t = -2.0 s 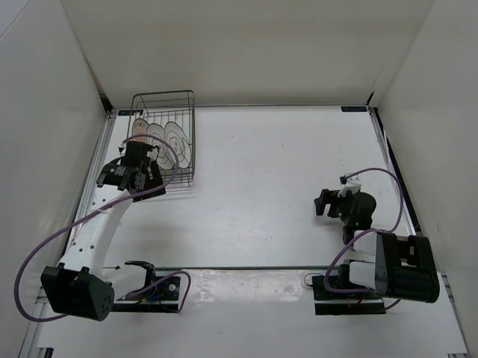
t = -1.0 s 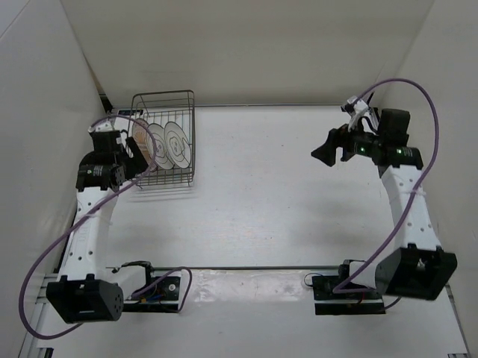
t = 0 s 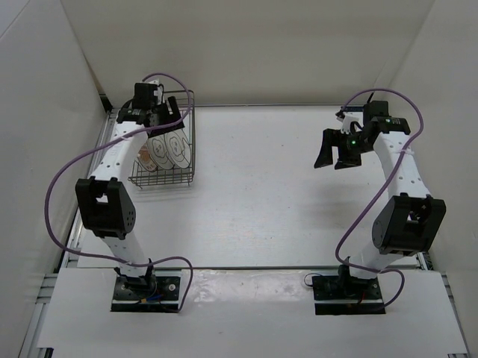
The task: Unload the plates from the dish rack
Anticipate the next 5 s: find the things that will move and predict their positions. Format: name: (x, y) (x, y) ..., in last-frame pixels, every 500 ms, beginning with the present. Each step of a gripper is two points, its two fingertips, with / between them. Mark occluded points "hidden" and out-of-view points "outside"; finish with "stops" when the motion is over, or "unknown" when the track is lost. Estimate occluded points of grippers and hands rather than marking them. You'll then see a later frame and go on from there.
white plate with dark rim: (177, 145) (178, 145) (178, 142) (176, 133) (183, 109) (223, 152) (249, 176) (255, 177) (254, 181) stops
robot's left gripper: (162, 132)/(182, 126) (166, 128)/(176, 127) (170, 128)/(171, 128) (172, 120)/(172, 120) (164, 88)/(164, 88) (218, 120)/(218, 120) (231, 165)/(232, 165) (238, 168)/(239, 167) (233, 174)/(240, 171) (221, 168)/(237, 165) (178, 114)/(203, 114)

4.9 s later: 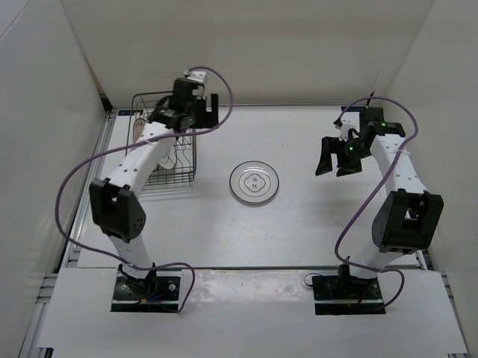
white plate with dark rim: (161, 146) (161, 146) (161, 146) (162, 146) (161, 141) (171, 112) (213, 112) (234, 144) (250, 173) (251, 179) (251, 180)
robot's left gripper: (191, 120)/(215, 121) (144, 130)/(168, 127) (146, 139)/(163, 137) (148, 140)/(149, 140) (148, 134)/(148, 134) (144, 96)/(144, 96) (192, 114)/(192, 114) (228, 149)/(228, 149) (230, 170)/(230, 170) (231, 176)/(233, 175) (225, 180)/(238, 176)
robot's right gripper: (317, 173)/(336, 174) (318, 175)/(337, 175) (318, 177)/(337, 177) (318, 179)/(338, 178) (318, 180)/(337, 179) (318, 180)/(337, 179) (317, 183)/(336, 182) (318, 186)/(337, 185) stops

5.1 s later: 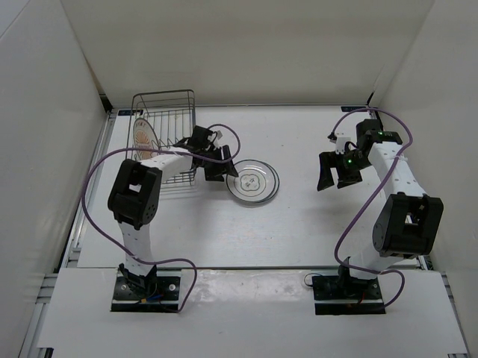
robot's left gripper: (225, 180)/(238, 176) (223, 177)/(239, 175) (226, 180)/(242, 178) (232, 180)/(248, 178) (222, 171)/(241, 173) (181, 114)/(206, 117) (126, 108)/(153, 109) (127, 136)/(146, 135) (132, 139)/(144, 139) (127, 146)/(137, 145) (131, 143)/(133, 143)

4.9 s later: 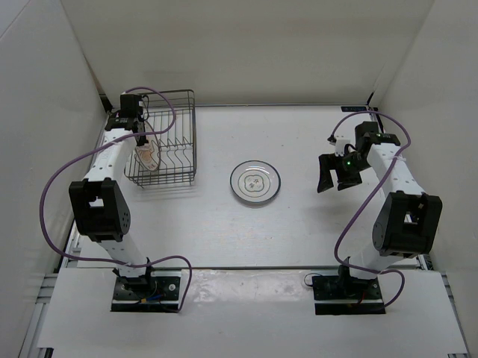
plate with orange sunburst pattern: (146, 145) (146, 143) (139, 121) (154, 115) (208, 152) (208, 190) (207, 211) stops
robot's left gripper: (131, 144)/(134, 143) (132, 143)/(133, 143) (120, 118)/(121, 118) (130, 92)/(131, 92) (190, 154)/(190, 154) (191, 210)/(192, 210) (187, 218)/(188, 218) (184, 226)/(188, 223) (177, 227)/(189, 221) (163, 232)/(183, 223) (149, 194)/(173, 188)

